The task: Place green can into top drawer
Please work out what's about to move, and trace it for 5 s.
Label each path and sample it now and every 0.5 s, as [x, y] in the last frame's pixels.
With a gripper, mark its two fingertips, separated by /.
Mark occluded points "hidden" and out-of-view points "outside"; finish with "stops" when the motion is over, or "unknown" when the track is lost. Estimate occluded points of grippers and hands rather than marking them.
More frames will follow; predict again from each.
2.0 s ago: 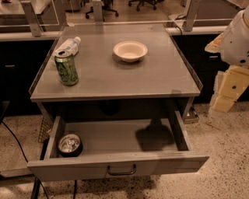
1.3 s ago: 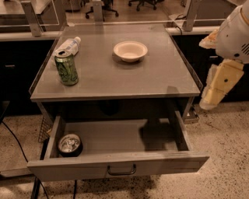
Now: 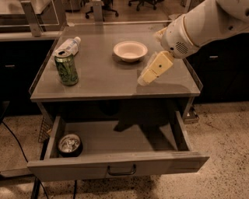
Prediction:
robot gripper with yellow fingers: [141, 82]/[155, 35] [136, 82]/[151, 38] [123, 81]/[139, 42] [113, 76]/[130, 39] [102, 71]/[120, 36] [91, 73]/[108, 38] [80, 74]/[96, 41] [70, 76]/[85, 43] [61, 81]/[75, 47] [57, 85]/[70, 52] [58, 85]/[70, 58]

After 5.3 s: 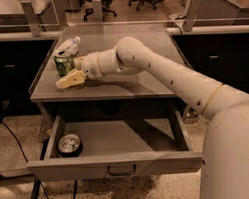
green soda can: [67, 68] [71, 66] [76, 64] [83, 64] [95, 70] [107, 78] [110, 91] [107, 112] [102, 123] [99, 124] [99, 124]
robot gripper with yellow fingers: [58, 85]/[69, 61] [64, 82]/[74, 61] [71, 79]/[78, 61] [78, 79]/[85, 62] [91, 86]/[98, 67] [102, 96]/[109, 75] [104, 108]/[113, 88] [98, 129]/[109, 108] [93, 141]/[104, 120] [90, 141]/[102, 120] [91, 141]/[102, 120]

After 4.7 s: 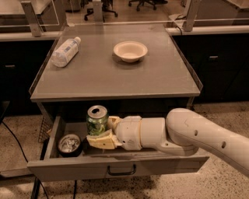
green soda can: [98, 124] [100, 124] [106, 120] [111, 117] [117, 118] [120, 121] [121, 124] [119, 125] [116, 127] stops
robot gripper with yellow fingers: [89, 141]/[101, 120] [93, 140]/[103, 119] [101, 135]/[109, 115] [106, 132]/[114, 112] [112, 132]/[119, 113] [116, 134]/[123, 117] [117, 136]/[123, 119] [115, 138]/[121, 121] [112, 140]/[119, 123] stops

